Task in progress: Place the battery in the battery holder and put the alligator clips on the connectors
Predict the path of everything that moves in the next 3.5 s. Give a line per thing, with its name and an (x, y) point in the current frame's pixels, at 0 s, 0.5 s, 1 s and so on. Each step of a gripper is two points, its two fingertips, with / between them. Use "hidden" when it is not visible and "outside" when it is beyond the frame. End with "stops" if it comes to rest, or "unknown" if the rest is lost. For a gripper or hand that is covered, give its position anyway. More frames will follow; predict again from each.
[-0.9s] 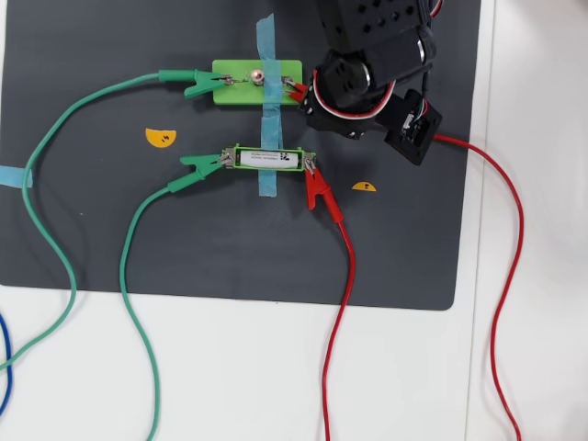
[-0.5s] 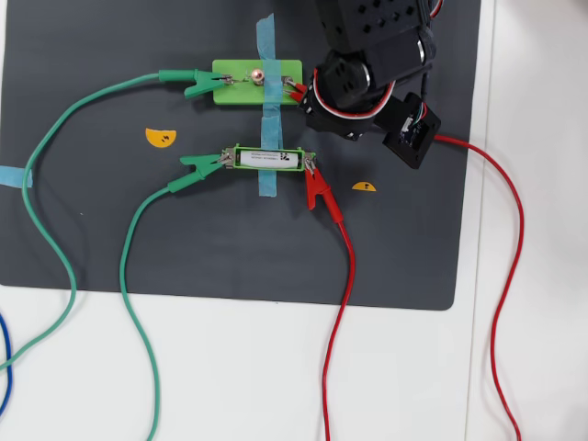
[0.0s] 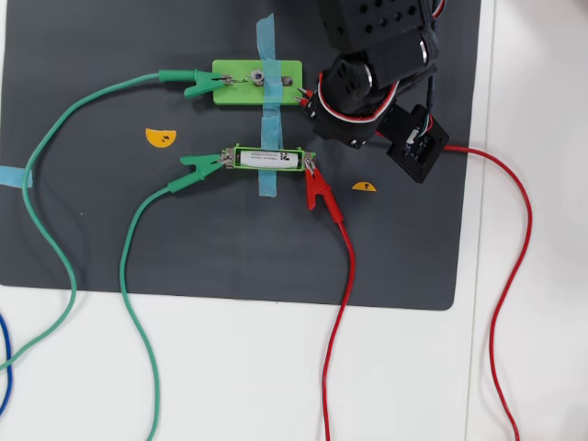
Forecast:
red alligator clip with wire: (330, 110) (330, 108) (319, 110) (313, 107) stops
black robot gripper: (328, 100)/(320, 114) (329, 98)/(319, 111) (318, 99)/(307, 111) (312, 96)/(301, 108) (309, 94)/(298, 106) (309, 94)/(298, 106) (310, 93)/(297, 108) (311, 92)/(284, 134)

